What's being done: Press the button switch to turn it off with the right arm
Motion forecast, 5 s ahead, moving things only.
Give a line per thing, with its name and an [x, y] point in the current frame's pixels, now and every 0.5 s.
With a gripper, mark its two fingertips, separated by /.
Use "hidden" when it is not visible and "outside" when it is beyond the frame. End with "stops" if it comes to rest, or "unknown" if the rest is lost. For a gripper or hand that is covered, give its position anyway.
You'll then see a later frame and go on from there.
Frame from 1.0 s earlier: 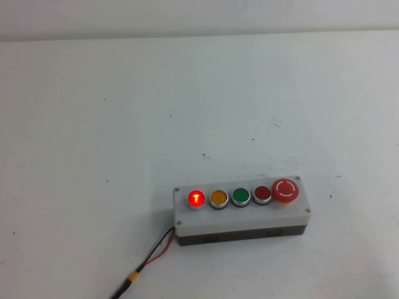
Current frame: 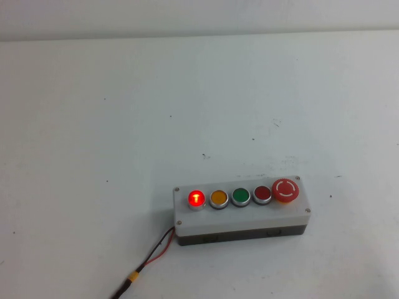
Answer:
robot's right gripper: outside outside outside outside [370, 215]/[370, 215] [222, 201]/[222, 201] [191, 189]/[192, 189] [195, 195]/[195, 195] [195, 198]/[195, 198] [212, 163]/[212, 163] [324, 184]/[324, 184]

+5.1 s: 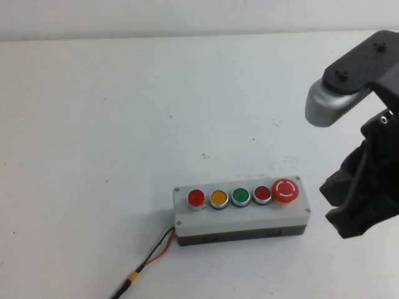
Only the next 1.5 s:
robot's right gripper: [331, 188]/[331, 188] [344, 174]/[344, 174] outside outside

